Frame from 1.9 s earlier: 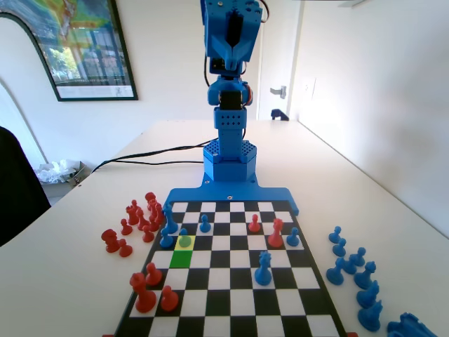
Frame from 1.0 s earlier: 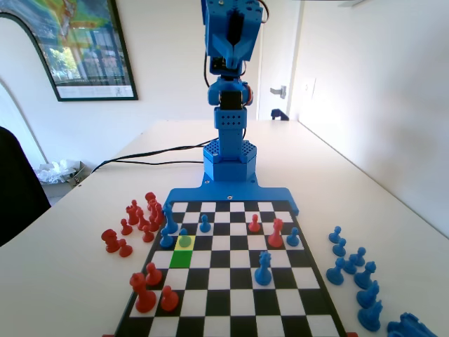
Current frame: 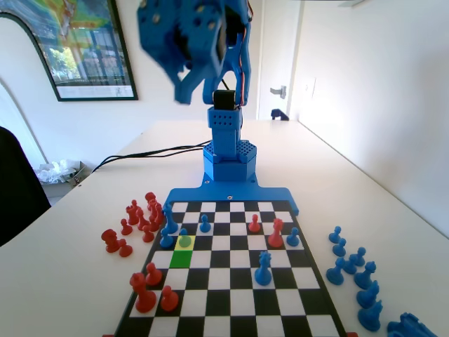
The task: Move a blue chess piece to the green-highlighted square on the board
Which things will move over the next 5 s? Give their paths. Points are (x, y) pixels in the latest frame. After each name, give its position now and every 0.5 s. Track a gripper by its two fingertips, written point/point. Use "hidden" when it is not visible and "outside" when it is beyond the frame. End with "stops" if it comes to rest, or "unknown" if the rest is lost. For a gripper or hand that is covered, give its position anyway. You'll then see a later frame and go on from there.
gripper: (171, 141)/(171, 141) (153, 176)/(153, 176) (154, 208)/(154, 208) (172, 218)/(172, 218) (192, 230)/(192, 230) (186, 231)/(187, 234) (183, 237)/(185, 243) (184, 243)/(185, 249) (181, 249)/(183, 255) (184, 250)/(186, 256) (186, 249)/(188, 253)

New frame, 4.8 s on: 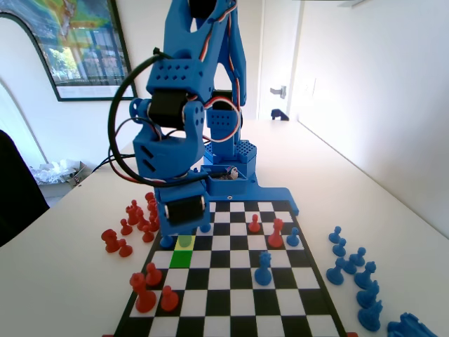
blue pawn: (184, 238) (183, 238) (182, 239) (183, 250) (183, 252) (181, 253) (177, 257) (176, 260) (178, 257) (180, 253) (180, 254)
gripper: (186, 249)/(188, 255) (186, 249)/(187, 250) (184, 247)/(185, 249) (185, 259)/(185, 261) (189, 260)/(190, 262) (180, 264)/(180, 265) (177, 270)/(178, 272) (181, 273)/(181, 275) (185, 269)/(185, 270) (182, 262)/(183, 264) (179, 266)/(180, 268)

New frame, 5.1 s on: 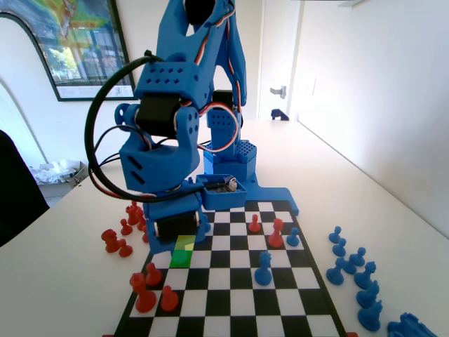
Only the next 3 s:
gripper: (179, 266)/(180, 270) (179, 266)/(180, 273) (170, 243)/(171, 246) (178, 147)/(178, 147) (216, 70)/(216, 70) (226, 90)/(226, 90) (224, 85)/(224, 85)

